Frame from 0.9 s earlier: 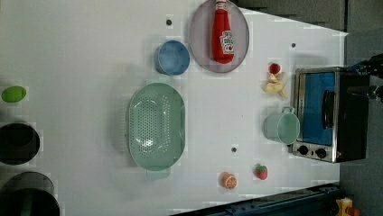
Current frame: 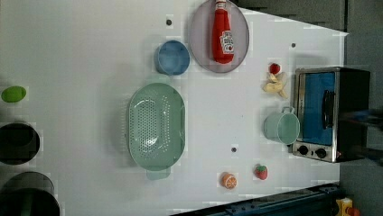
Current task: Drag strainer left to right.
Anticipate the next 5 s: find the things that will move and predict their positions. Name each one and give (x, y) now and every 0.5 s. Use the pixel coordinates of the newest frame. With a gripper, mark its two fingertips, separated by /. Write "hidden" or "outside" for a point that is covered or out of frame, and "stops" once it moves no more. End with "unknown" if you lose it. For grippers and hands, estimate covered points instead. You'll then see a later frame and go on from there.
green oval strainer: (156, 126) (156, 126) (156, 126) (156, 126) (161, 124) (163, 122) (170, 123) (185, 124) (205, 121) (220, 120) (233, 120)
black robot gripper: (340, 118)/(355, 152) (204, 131)/(222, 162) (164, 123)/(175, 157) (157, 116)/(164, 147) (164, 107)/(168, 136) (167, 101)/(171, 129) (178, 107)/(182, 134) (193, 108)/(197, 135) (211, 105)/(215, 130) (226, 103)/(230, 128) (237, 103)/(241, 128)

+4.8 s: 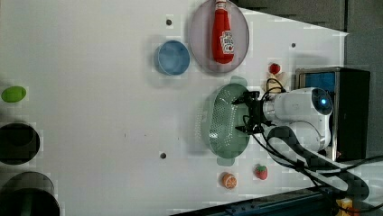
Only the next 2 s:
green oval strainer: (227, 121) (242, 120) (254, 119) (257, 118) (257, 118)
black robot gripper: (232, 103)/(235, 128) (246, 104)/(249, 128) (258, 103)/(261, 127) (271, 101)/(276, 125) (290, 103)/(300, 129)

